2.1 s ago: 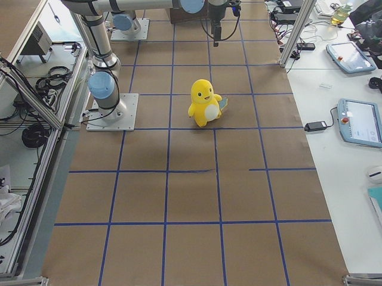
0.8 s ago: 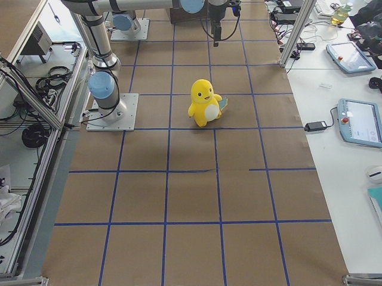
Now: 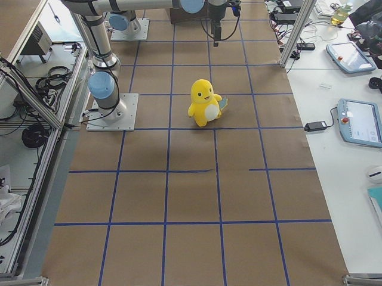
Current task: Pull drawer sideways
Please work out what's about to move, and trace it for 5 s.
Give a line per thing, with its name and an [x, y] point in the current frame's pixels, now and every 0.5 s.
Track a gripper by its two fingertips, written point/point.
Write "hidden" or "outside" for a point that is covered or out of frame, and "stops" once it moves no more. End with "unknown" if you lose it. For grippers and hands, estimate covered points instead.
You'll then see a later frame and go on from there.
robot's left gripper: outside/[207, 2] outside/[199, 6] outside/[195, 7] outside/[195, 6] outside/[196, 8] outside/[195, 8] outside/[193, 7] outside/[193, 7] outside/[193, 4] outside/[193, 3] outside/[194, 1]

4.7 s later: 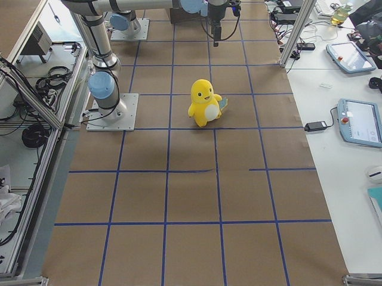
robot's left gripper: outside/[194, 1] outside/[193, 1] outside/[193, 0] outside outside/[194, 1] [196, 0]/[196, 3] [197, 3]/[197, 6] [199, 6]/[198, 9] [199, 7]/[199, 10] [200, 2]/[198, 13] outside/[203, 11]

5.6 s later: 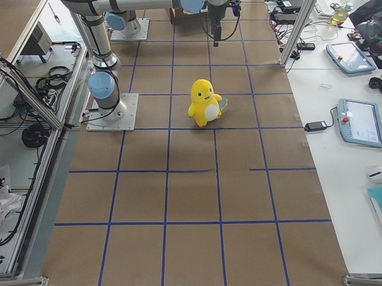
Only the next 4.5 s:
robot's left gripper: outside/[204, 7] outside outside stops

